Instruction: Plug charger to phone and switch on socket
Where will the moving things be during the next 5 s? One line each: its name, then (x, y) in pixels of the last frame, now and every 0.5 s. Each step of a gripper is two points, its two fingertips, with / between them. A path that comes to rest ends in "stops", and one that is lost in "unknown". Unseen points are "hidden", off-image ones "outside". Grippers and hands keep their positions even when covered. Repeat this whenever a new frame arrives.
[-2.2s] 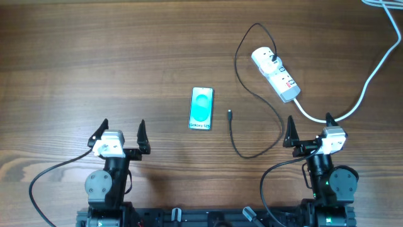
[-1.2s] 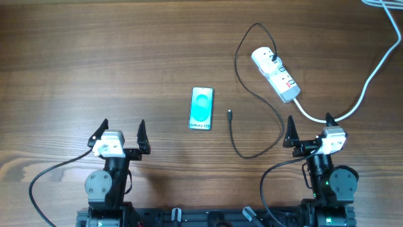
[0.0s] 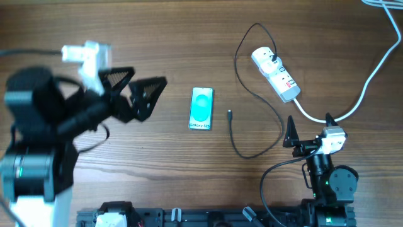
robot's left gripper: (136, 69)/(165, 79) (173, 89)/(206, 84) (181, 88)/(213, 85) (190, 98)/(220, 99) (190, 102)/(219, 104) (189, 108)/(217, 110) (188, 108)/(216, 110) (189, 109)/(216, 111) (189, 109)/(217, 111) (188, 111)/(216, 113) (190, 111)/(214, 113)

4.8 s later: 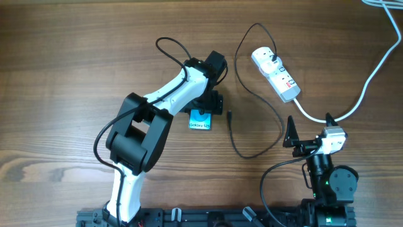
phone with turquoise screen: (201, 108) (201, 108) (201, 108) (201, 108) (201, 107) (200, 103) (206, 88) (199, 71) (196, 68) stops
robot's left gripper: (189, 111)/(214, 113) (190, 111)/(213, 113) (191, 111)/(212, 113) (192, 110)/(212, 112) (193, 110)/(212, 111) (190, 104)/(210, 103) (201, 96)/(213, 84) (200, 78)/(201, 60) (196, 76)/(196, 58) stops
robot's right gripper: (290, 117)/(325, 114) (290, 117)/(325, 114) (290, 117)/(325, 114) (290, 117)/(325, 114) (290, 117)/(325, 114) (290, 117)/(325, 114) (290, 117)/(325, 114) (290, 117)/(325, 114) (296, 135)/(297, 115) (277, 96)/(302, 103) (190, 94)/(226, 83)

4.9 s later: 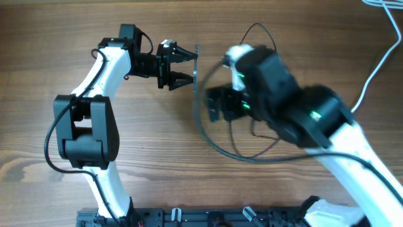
robot's left gripper: (196, 77)/(196, 58) (196, 77)/(196, 58) (196, 78)/(196, 57) (196, 78)/(196, 57) (196, 78)/(196, 57) (195, 77)/(196, 57) (196, 79)/(195, 52) (191, 75)/(190, 53) stops
robot's right gripper: (205, 98)/(241, 88) (179, 86)/(217, 82) (184, 77)/(211, 77) (184, 73)/(202, 72) (189, 72)/(198, 72) (194, 71)/(195, 71) (198, 64)/(199, 64) (204, 67)/(205, 68) (194, 71)/(195, 72) (190, 71)/(190, 72) (191, 68)/(192, 69)

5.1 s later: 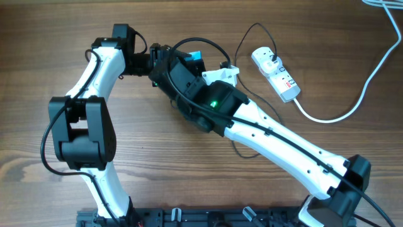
phone with turquoise screen: (193, 67) (196, 66) (196, 66) (195, 67) (191, 67) (183, 64) (152, 73) (132, 80) stops
robot's left gripper: (191, 72)/(191, 56) (191, 72)/(191, 58) (193, 74)/(192, 59) (193, 70)/(193, 62) (193, 67)/(193, 66) (186, 62)/(186, 61) (158, 65)/(159, 64) (127, 77)/(127, 76) (132, 77)/(132, 76) stops
robot's right gripper: (190, 67)/(190, 69) (195, 66)/(195, 67) (195, 66)/(195, 67) (194, 68)/(194, 69) (190, 59)/(196, 81) (250, 63)/(277, 90) (244, 89)/(278, 95) (222, 118)/(248, 117) (213, 121)/(241, 116) (223, 118)/(241, 117) (224, 122)/(237, 121)

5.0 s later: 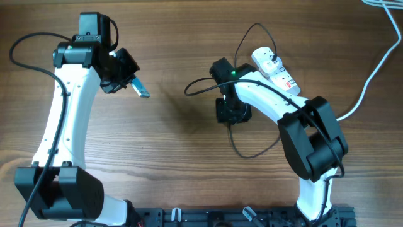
phone with turquoise screen: (133, 80) (133, 80) (133, 80) (134, 79) (148, 61) (173, 42) (178, 45) (183, 47) (186, 48) stops
black charger cable: (257, 96) (257, 96) (257, 96) (256, 96) (249, 94) (234, 93) (230, 88) stops
robot's left gripper: (132, 77)/(132, 77) (132, 77)/(132, 77) (132, 77)/(132, 77) (132, 77)/(132, 77) (133, 74)/(133, 73) (176, 42)/(176, 42) (180, 48)/(180, 48) (187, 50)/(187, 50) stops
robot's right gripper: (224, 122)/(237, 121) (225, 122)/(235, 122) (228, 123)/(232, 123) (228, 122)/(231, 122) (230, 123)/(230, 123) (197, 120)/(197, 119) (192, 101)/(192, 101) stops

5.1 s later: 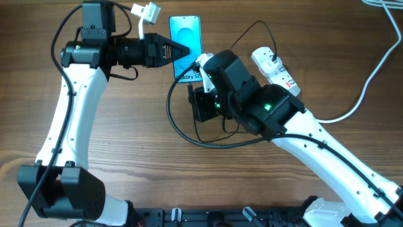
phone with turquoise screen: (186, 49) (185, 49) (186, 49) (185, 49) (186, 49) (185, 50) (185, 51) (188, 71) (198, 99) stops
black charger cable: (230, 85) (230, 85) (230, 85) (230, 85) (230, 85) (229, 85) (229, 85) (231, 92) (237, 101) stops
robot's left gripper: (187, 51)/(188, 51) (187, 50)/(187, 50) (187, 51)/(187, 51) (187, 51)/(187, 51) (187, 51)/(187, 51) (187, 51)/(187, 51) (184, 50)/(185, 50) (185, 75)/(185, 75) (199, 100)/(199, 100) (183, 103)/(204, 95) (138, 78)/(167, 67)
robot's right gripper: (191, 99)/(192, 99) (191, 99)/(192, 99) (191, 98)/(191, 98) (191, 98)/(191, 98) (190, 98)/(191, 98) (190, 96)/(190, 96) (185, 88)/(190, 86) (227, 78)/(261, 80) (238, 83)/(272, 88) (245, 81)/(278, 86) (291, 61)/(319, 73)

